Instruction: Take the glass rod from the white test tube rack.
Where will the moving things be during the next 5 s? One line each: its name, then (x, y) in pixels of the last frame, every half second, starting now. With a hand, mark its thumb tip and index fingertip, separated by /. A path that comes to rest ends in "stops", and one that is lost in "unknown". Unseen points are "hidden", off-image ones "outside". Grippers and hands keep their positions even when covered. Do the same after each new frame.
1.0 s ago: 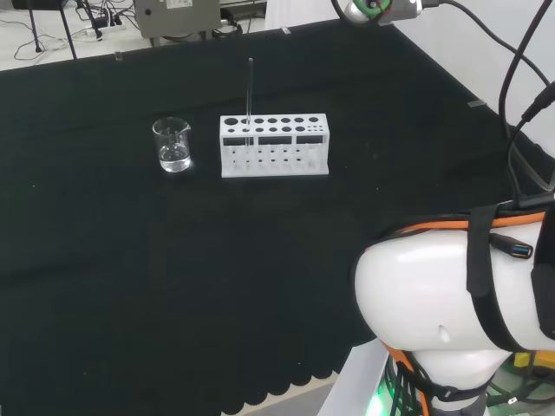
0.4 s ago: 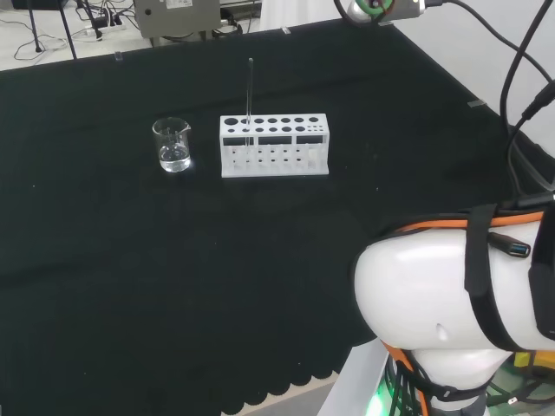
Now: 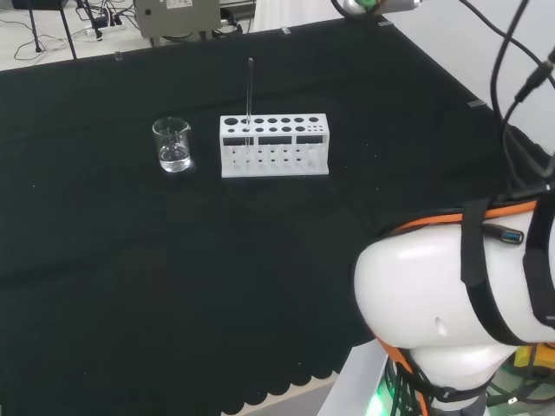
white robot hand: outside outside outside outside outside outside (250, 18)/(237, 19) (250, 32)/(238, 33) (250, 43)/(239, 44) (250, 54)/(240, 54) (251, 64)/(241, 66)

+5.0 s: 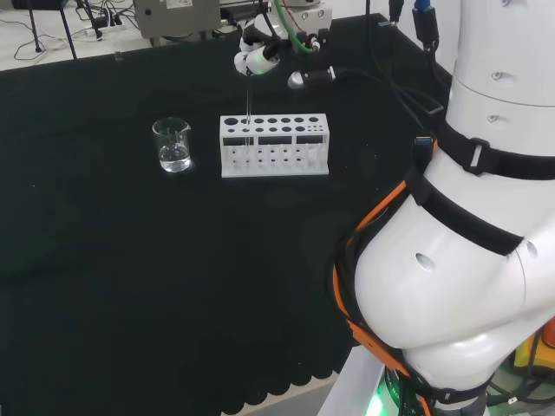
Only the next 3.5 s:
clear glass rod: (249, 112) (249, 112) (249, 112) (249, 112) (249, 112) (247, 112) (242, 89) (237, 66)
white robot hand: (251, 64)/(241, 66) (250, 68)/(240, 69) (250, 72)/(241, 73) (252, 75)/(243, 76) (251, 76)/(242, 77) (253, 79)/(244, 81) (249, 59)/(239, 60) (245, 40)/(234, 39)

